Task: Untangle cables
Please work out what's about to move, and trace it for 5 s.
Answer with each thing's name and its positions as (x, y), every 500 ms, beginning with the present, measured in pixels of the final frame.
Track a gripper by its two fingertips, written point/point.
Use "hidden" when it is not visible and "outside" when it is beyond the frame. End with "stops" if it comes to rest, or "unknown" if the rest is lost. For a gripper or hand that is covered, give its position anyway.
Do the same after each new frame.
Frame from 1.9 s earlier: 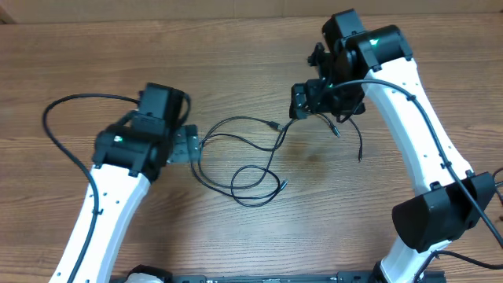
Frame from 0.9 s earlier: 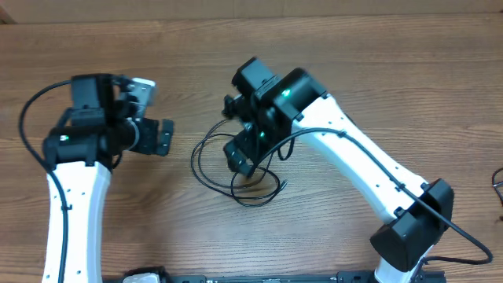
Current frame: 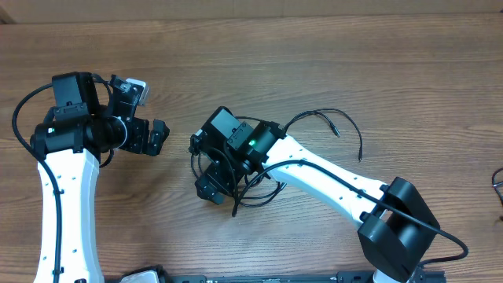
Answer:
black cable with silver plugs: (253, 162) (253, 162) (253, 162) (253, 162) (253, 162) (254, 161) (257, 159) (259, 157) (285, 105) (314, 62) (325, 39)
black USB cable with black plugs: (275, 143) (275, 143) (275, 143) (275, 143) (275, 143) (276, 143) (277, 142) (277, 141) (281, 136) stops
robot's right gripper: (202, 194)/(226, 167) (201, 195)/(225, 169) (226, 215)/(249, 189) (230, 213)/(247, 194) (238, 216)/(252, 200) (247, 209)/(247, 209) (248, 210)/(248, 210) (247, 168)/(247, 168) (280, 65)/(280, 65) outside outside

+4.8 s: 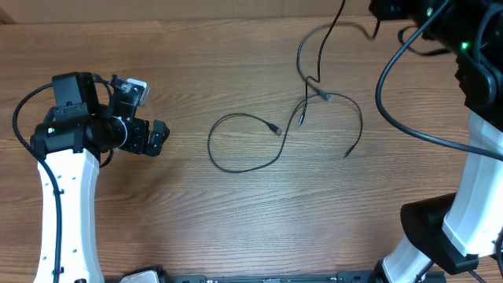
black cable with silver plugs: (327, 47) (322, 28) (363, 38) (405, 49) (422, 46) (464, 52) (488, 88) (489, 110) (477, 116) (472, 122) (472, 124)

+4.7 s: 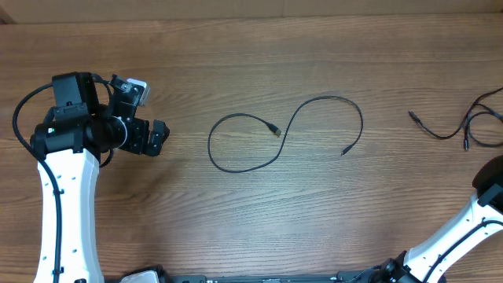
robot's right gripper: outside outside (495, 53)/outside (439, 46)/(461, 65) (380, 47)/(412, 64) (329, 58)/(363, 67) (301, 69)/(334, 75) (305, 70)/(341, 82) (277, 100)/(312, 109) (274, 116)/(306, 125) (278, 118)/(309, 127)

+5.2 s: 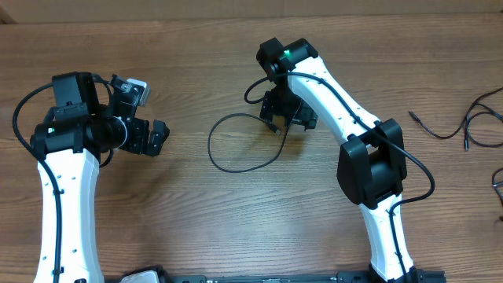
robot's right gripper: (275, 119)/(307, 128) (277, 120)/(308, 128) (268, 110)/(300, 119) (272, 107)/(309, 120) (282, 137)/(315, 148) (285, 141)/(317, 152) (280, 138)/(312, 150) (282, 141)/(314, 153) (276, 148)/(309, 158) (276, 155)/(308, 165) (287, 157)/(299, 161)

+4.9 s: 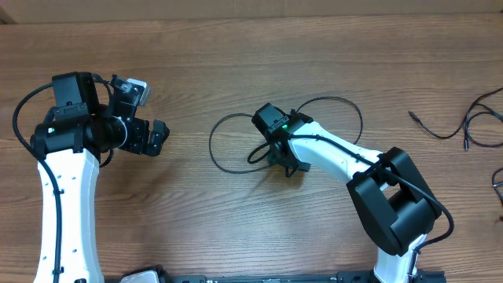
black USB cable with black plugs: (284, 134) (287, 138) (293, 134) (310, 111) (314, 129) stops
robot's right gripper: (284, 156)/(302, 162) (292, 158)/(292, 158) (309, 146)/(309, 146) (345, 68)/(345, 68) (422, 7)/(422, 7) (376, 42)/(408, 68) (349, 98)/(373, 127) (314, 140)/(337, 167) (302, 158)/(325, 184) (295, 160)/(316, 188) (300, 165)/(310, 179)

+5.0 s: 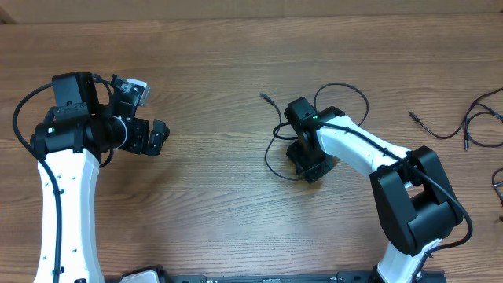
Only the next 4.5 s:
black USB cable with black plugs: (313, 130) (314, 123) (314, 99) (365, 46) (456, 28) (440, 41) (443, 48) (441, 56) stops
robot's right gripper: (300, 165)/(310, 179) (315, 164)/(315, 164) (326, 83)/(326, 83) outside outside outside (501, 9)/(501, 9) (484, 47)/(484, 47) (464, 47)/(484, 60) (456, 44)/(488, 64)

